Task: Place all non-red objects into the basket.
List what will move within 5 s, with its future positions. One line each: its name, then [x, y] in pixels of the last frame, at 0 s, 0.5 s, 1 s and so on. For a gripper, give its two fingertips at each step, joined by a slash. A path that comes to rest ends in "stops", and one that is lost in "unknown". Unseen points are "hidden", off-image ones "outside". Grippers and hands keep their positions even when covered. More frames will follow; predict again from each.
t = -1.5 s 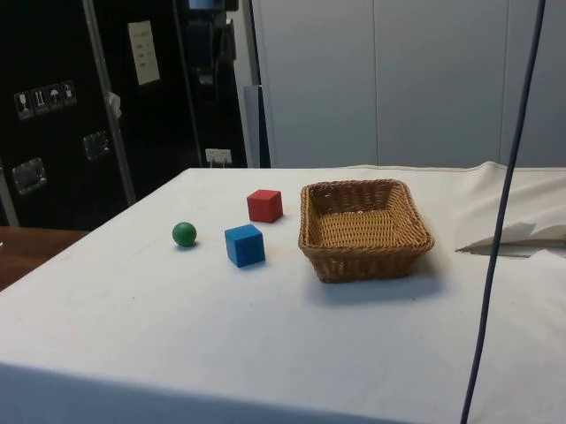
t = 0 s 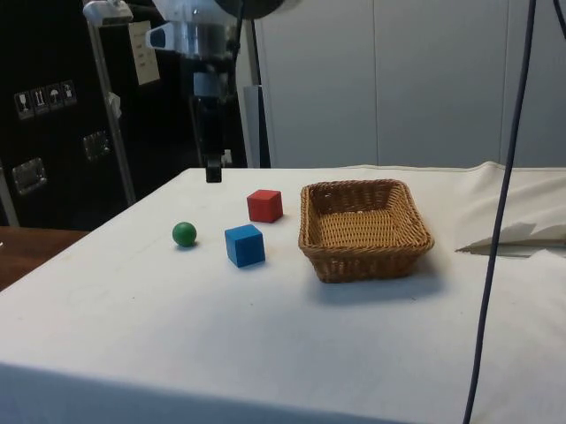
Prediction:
robot gripper: [214, 180]/[214, 165] [223, 194]/[217, 178] [232, 209]/[221, 191] [241, 223]/[224, 204] [246, 236]/[227, 216] [248, 247]/[228, 227] [250, 255]/[229, 233] [250, 258]/[230, 238] [251, 259]/[230, 238] [251, 258]/[232, 240] [250, 255]/[235, 241]

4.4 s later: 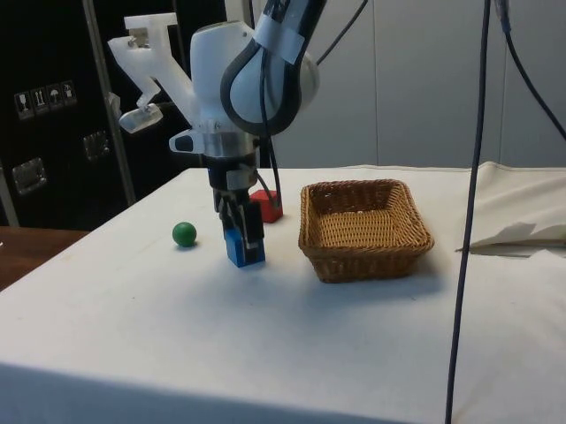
blue cube: [245, 246] [245, 245] [246, 242] [246, 218] [243, 198] [241, 182] [242, 172] [246, 168] [256, 169] [270, 171] [282, 171]
robot gripper: [251, 259]/[231, 238] [250, 256]/[234, 241] [248, 251]/[236, 238] [247, 228]/[237, 217] [243, 206]/[236, 196] [238, 189]/[236, 179] [236, 177]/[238, 169] [238, 173]/[242, 165] [247, 175]/[252, 166] [262, 178]/[267, 169] [273, 178]/[279, 170]

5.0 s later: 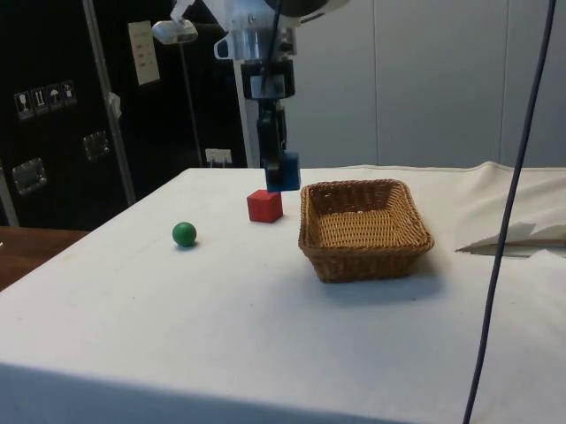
blue cube: [283, 171] [305, 171] [321, 179] [336, 187] [352, 194] [357, 204] [357, 212] stops
robot gripper: [273, 178]/[279, 170] [297, 178]/[302, 169] [314, 185]/[317, 176] [331, 193]/[333, 183] [348, 201]/[349, 191] [353, 211]/[354, 201] [351, 220]/[353, 207] [347, 211]/[350, 197] [340, 190]/[343, 178] [331, 170]/[335, 160] [312, 157]/[318, 148]

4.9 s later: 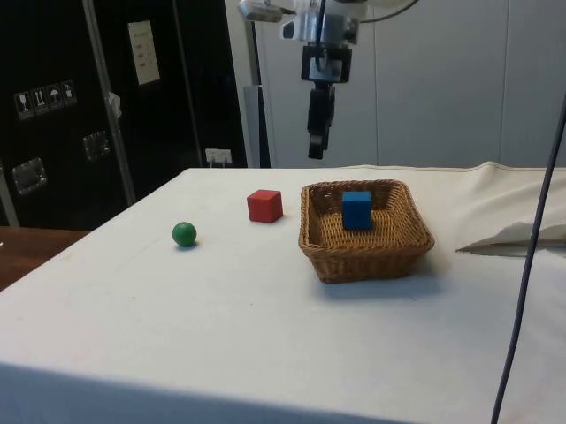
robot gripper: [316, 157]/[322, 148] [297, 158]/[304, 148] [273, 162]/[283, 151] [252, 167]/[265, 155] [229, 179]/[246, 166] [206, 194]/[226, 179] [191, 201]/[212, 184] [174, 214]/[195, 195] [161, 222]/[184, 205] [163, 223]/[186, 206] [167, 225]/[190, 208]

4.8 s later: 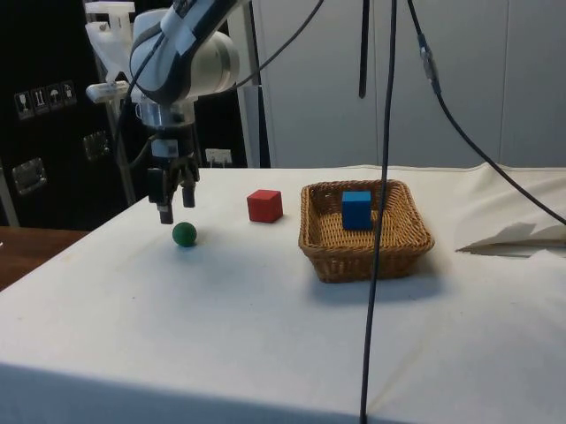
green ball: [184, 234] [184, 234] [184, 234] [184, 232] [185, 229] [187, 223] [198, 208] [210, 193] [226, 184] [247, 177] [265, 174]
robot gripper: [166, 223]/[189, 206] [169, 229]/[192, 212] [171, 235]/[194, 218] [173, 237]/[193, 222] [174, 235]/[190, 223] [176, 231]/[189, 221] [187, 215]/[199, 206] [198, 200]/[210, 191] [216, 191]/[226, 182] [236, 184]/[247, 175] [255, 180]/[264, 172]

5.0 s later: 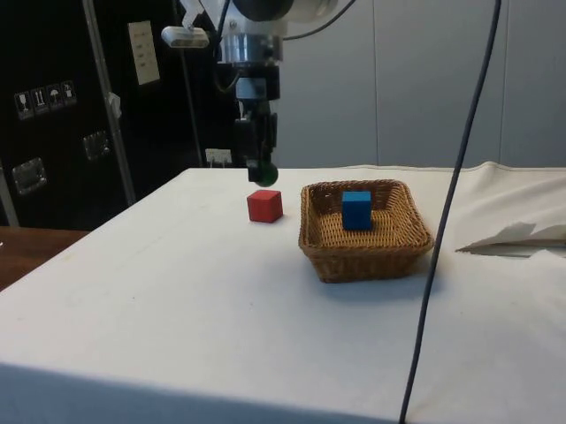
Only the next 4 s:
green ball: [265, 174] [281, 173] [299, 175] [319, 180] [337, 192] [347, 209] [344, 223] [332, 225] [331, 222]
robot gripper: [255, 180]/[264, 172] [271, 178]/[280, 170] [289, 181]/[297, 172] [310, 187]/[316, 177] [329, 200]/[333, 190] [340, 218]/[342, 206] [345, 230]/[345, 215] [342, 223]/[343, 206] [338, 214]/[340, 197]

